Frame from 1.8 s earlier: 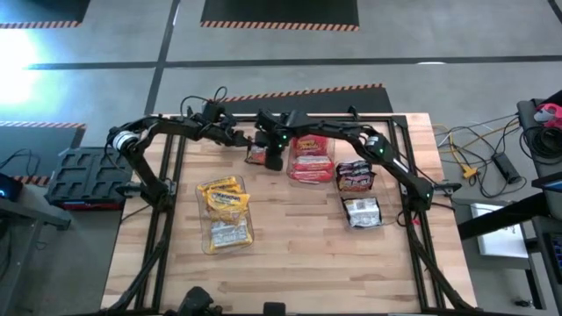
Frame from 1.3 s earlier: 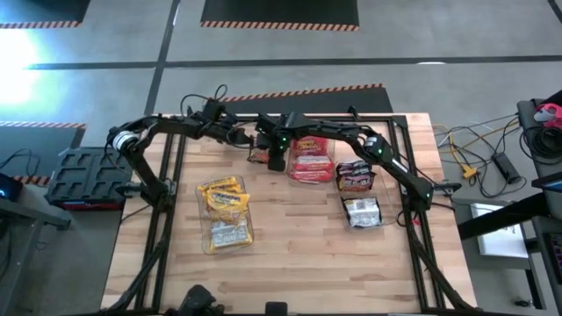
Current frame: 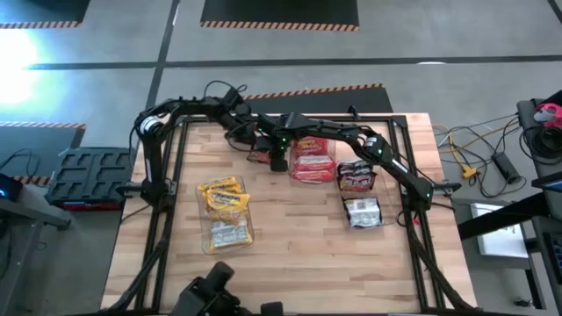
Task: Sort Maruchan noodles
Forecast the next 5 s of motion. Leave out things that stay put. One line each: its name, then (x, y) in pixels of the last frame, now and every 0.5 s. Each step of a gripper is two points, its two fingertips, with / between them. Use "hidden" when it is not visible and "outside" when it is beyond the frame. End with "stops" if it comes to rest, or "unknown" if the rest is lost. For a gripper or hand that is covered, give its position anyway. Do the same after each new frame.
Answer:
dark brown Maruchan noodle packet: (264, 153) (264, 153) (264, 153) (265, 152) (266, 150) (268, 154) (269, 157) (269, 162) (267, 166) (266, 171) (265, 174)
robot's left gripper: (255, 145)/(260, 144) (255, 146)/(259, 145) (256, 146)/(256, 146) (254, 144)/(254, 144) (257, 141)/(257, 141) (263, 146)/(263, 146) (265, 145)/(265, 145) (266, 148)/(266, 148) (264, 149)/(264, 149) (252, 152)/(252, 152) (249, 148)/(249, 148)
robot's right gripper: (272, 157)/(272, 155) (272, 157)/(272, 155) (272, 156)/(271, 154) (274, 141)/(274, 134) (276, 138)/(276, 131) (276, 141)/(276, 134) (276, 146)/(275, 139) (273, 150)/(271, 142) (273, 152)/(272, 145) (275, 177)/(273, 169) (276, 193)/(273, 185)

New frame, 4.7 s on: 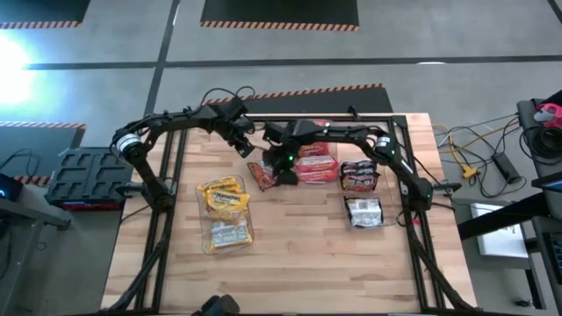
robot's left gripper: (249, 148)/(249, 148) (249, 148)/(249, 148) (249, 148)/(249, 148) (256, 153)/(256, 153) (256, 157)/(257, 160) (256, 161)/(258, 164) (256, 170)/(258, 173) (254, 170)/(256, 173) (251, 172)/(253, 174) (251, 172)/(252, 174) (254, 168)/(255, 171)
robot's right gripper: (276, 185)/(273, 177) (274, 190)/(271, 180) (273, 196)/(270, 186) (273, 203)/(271, 193) (273, 203)/(271, 193) (273, 203)/(271, 193) (273, 202)/(270, 192) (270, 199)/(267, 189) (270, 196)/(267, 186) (277, 190)/(275, 179) (276, 174)/(276, 164)

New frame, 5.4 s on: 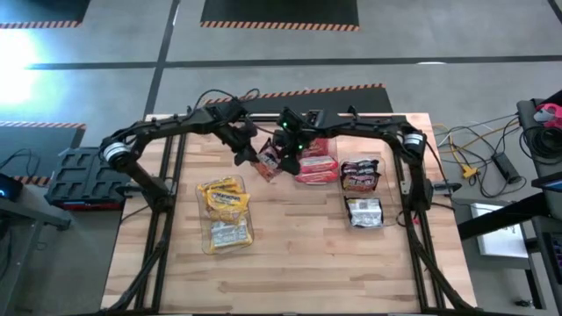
dark brown Maruchan noodle packet: (270, 160) (272, 156) (274, 152) (275, 150) (275, 152) (276, 154) (279, 153) (280, 153) (281, 153) (284, 155) (296, 151)
robot's left gripper: (259, 159)/(259, 162) (257, 152)/(258, 155) (259, 152)/(260, 155) (262, 148)/(262, 151) (261, 150)/(261, 153) (264, 153)/(264, 156) (266, 147)/(267, 151) (268, 146)/(268, 150) (268, 146)/(268, 150) (265, 137)/(266, 145) (256, 130)/(260, 137)
robot's right gripper: (278, 168)/(278, 159) (276, 150)/(276, 141) (279, 144)/(278, 135) (278, 147)/(277, 139) (279, 145)/(278, 137) (280, 148)/(277, 140) (281, 151)/(278, 144) (279, 151)/(276, 145) (278, 150)/(277, 146) (281, 150)/(280, 146) (287, 146)/(287, 142)

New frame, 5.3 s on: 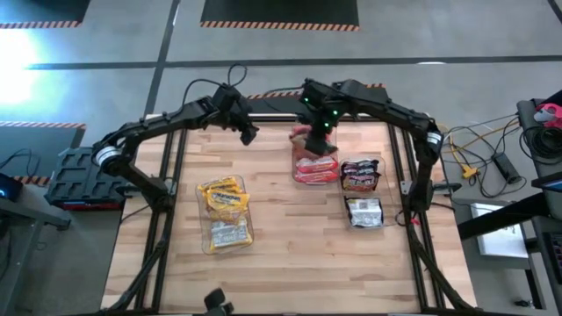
dark brown Maruchan noodle packet: (308, 145) (335, 162) (362, 192) (373, 194) (366, 193) (364, 191) stops
robot's left gripper: (254, 122)/(259, 129) (255, 114)/(261, 121) (262, 105)/(267, 112) (266, 106)/(271, 112) (267, 107)/(272, 113) (267, 106)/(272, 113) (268, 108)/(272, 115) (249, 98)/(252, 106) (222, 114)/(224, 122) (216, 139)/(217, 147) (218, 148)/(219, 155)
robot's right gripper: (308, 143)/(310, 137) (330, 159)/(333, 154) (355, 193)/(357, 187) (370, 194)/(372, 188) (361, 198)/(363, 189) (360, 187)/(365, 175) (340, 177)/(344, 164) (335, 181)/(338, 169) (338, 185)/(341, 173) (339, 190)/(341, 178) (339, 190)/(341, 178)

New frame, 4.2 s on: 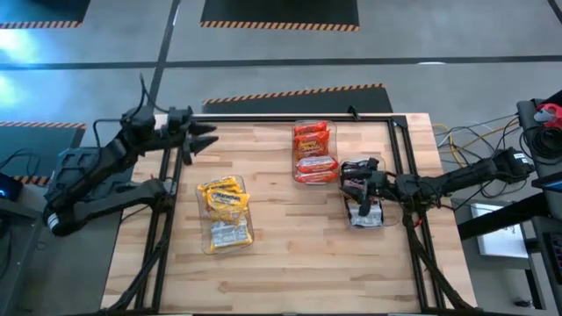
robot's left gripper: (217, 127)/(219, 135) (217, 145)/(217, 153) (219, 148)/(220, 156) (222, 150)/(223, 158) (222, 150)/(223, 158) (214, 147)/(215, 155) (208, 146)/(207, 155) stops
robot's right gripper: (339, 187)/(342, 175) (339, 190)/(341, 178) (339, 190)/(341, 178) (339, 190)/(341, 178) (339, 190)/(341, 178) (343, 186)/(345, 174) (352, 180)/(353, 167) stops

